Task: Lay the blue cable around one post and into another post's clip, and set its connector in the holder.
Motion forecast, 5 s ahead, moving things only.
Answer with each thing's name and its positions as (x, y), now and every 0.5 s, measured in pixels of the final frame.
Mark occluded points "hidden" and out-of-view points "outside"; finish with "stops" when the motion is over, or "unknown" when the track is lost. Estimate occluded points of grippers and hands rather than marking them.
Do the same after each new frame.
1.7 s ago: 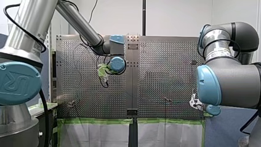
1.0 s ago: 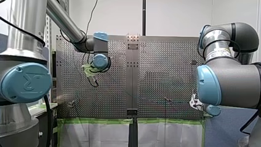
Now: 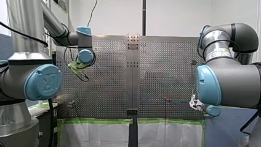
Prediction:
robot's left gripper: (89, 56) (80, 56) (73, 56) (69, 57) (67, 51) (72, 49) (75, 50) (77, 51) (77, 51) (77, 49) (76, 52)

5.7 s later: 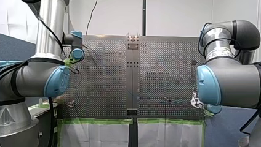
blue cable: (115, 77) (115, 78) (115, 80) (116, 78) (118, 73) (120, 71) stops
robot's right gripper: (199, 100) (198, 96) (188, 88) (186, 78) (184, 69) (187, 58) (192, 54) (194, 64) (194, 60) stops

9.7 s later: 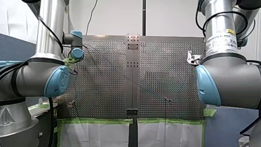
robot's left gripper: (74, 55) (75, 59) (76, 54) (76, 52) (74, 44) (76, 35) (83, 28) (83, 31) (82, 32) stops

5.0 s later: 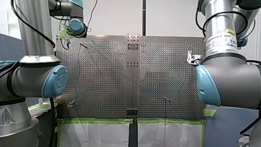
robot's left gripper: (83, 34) (85, 37) (85, 40) (84, 41) (82, 42) (79, 41) (79, 41) (79, 41) (79, 41) (79, 42) (89, 53)

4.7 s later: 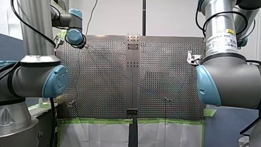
robot's left gripper: (82, 45) (91, 59) (97, 73) (103, 87) (108, 99) (115, 99) (111, 100) (113, 95) (113, 93) stops

